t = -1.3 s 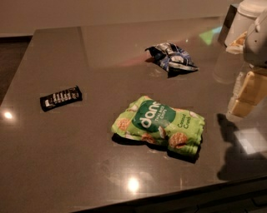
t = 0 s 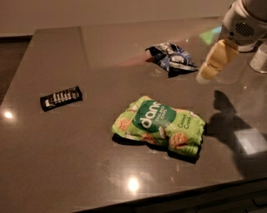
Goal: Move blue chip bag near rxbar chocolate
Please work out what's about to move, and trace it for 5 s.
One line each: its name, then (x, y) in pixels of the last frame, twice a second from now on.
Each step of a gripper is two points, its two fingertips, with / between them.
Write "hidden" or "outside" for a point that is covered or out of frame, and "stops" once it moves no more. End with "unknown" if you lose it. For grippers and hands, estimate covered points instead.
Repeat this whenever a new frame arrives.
blue chip bag: (172, 58) (172, 58) (172, 58) (172, 58) (172, 57) (169, 57) (162, 58) (153, 59) (139, 61) (123, 63) (107, 64)
robot gripper: (201, 81)/(221, 44) (190, 74)/(210, 43) (180, 67)/(199, 42) (174, 69)/(191, 46) (169, 70)/(183, 50) (165, 70)/(176, 53) (165, 68)/(172, 56) (161, 65)/(166, 58) (148, 66)/(152, 59) (133, 68)/(137, 60) (118, 68)/(122, 61)

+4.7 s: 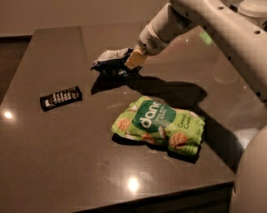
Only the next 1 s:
blue chip bag: (117, 64) (105, 64) (98, 65)
robot gripper: (127, 68)/(132, 60) (115, 68)/(120, 61) (108, 69)/(113, 62)

